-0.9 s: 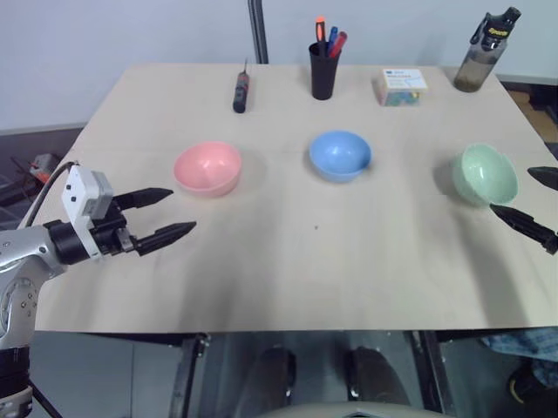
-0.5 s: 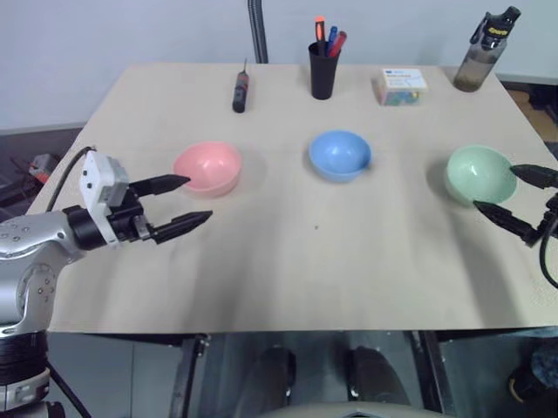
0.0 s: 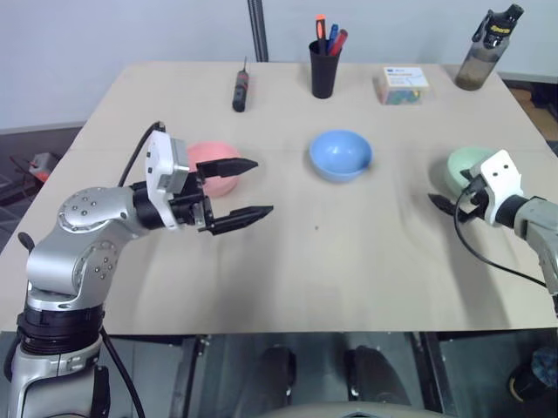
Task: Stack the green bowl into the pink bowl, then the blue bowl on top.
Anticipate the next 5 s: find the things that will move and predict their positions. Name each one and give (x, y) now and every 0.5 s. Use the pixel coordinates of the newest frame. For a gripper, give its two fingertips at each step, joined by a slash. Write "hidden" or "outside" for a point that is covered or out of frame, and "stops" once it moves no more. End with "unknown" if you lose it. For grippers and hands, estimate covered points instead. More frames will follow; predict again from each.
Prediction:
pink bowl: (208, 168) (208, 168) (208, 168) (211, 167) (227, 163) (243, 159) (290, 177) (319, 196) (325, 199) stops
green bowl: (480, 175) (479, 175) (484, 173) (484, 176) (484, 176) (484, 176) (484, 176) (484, 176) (465, 172) (382, 158) (333, 186)
left gripper: (258, 164)/(274, 207) (263, 166)/(280, 210) (250, 168)/(272, 207) (215, 177)/(247, 198) (231, 181)/(250, 196) (247, 184)/(253, 193) (277, 185)/(286, 208) (283, 177)/(293, 218) (275, 172)/(290, 216) (267, 163)/(287, 204) (264, 163)/(287, 203)
right gripper: (460, 172)/(427, 194) (457, 177)/(443, 186) (450, 174)/(438, 185) (425, 158)/(402, 186) (407, 161)/(386, 193) (390, 165)/(371, 199) (421, 171)/(398, 198) (455, 173)/(427, 194) (445, 184)/(432, 192) (375, 180)/(357, 188) (323, 185)/(312, 213)

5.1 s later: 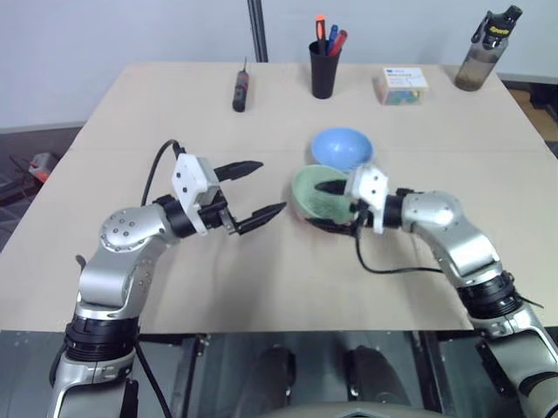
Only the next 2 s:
pink bowl: (325, 199) (320, 201) (317, 202) stops
green bowl: (325, 193) (319, 196) (316, 196) stops
blue bowl: (341, 152) (333, 151) (338, 140) (343, 129) (341, 105)
left gripper: (264, 164)/(287, 203) (262, 160)/(287, 199) (258, 162)/(284, 201) (254, 164)/(281, 202) (252, 165)/(279, 202)
right gripper: (314, 186)/(304, 219) (374, 155)/(365, 182) (363, 154)/(356, 173) (353, 154)/(347, 164) (341, 138)/(336, 145)

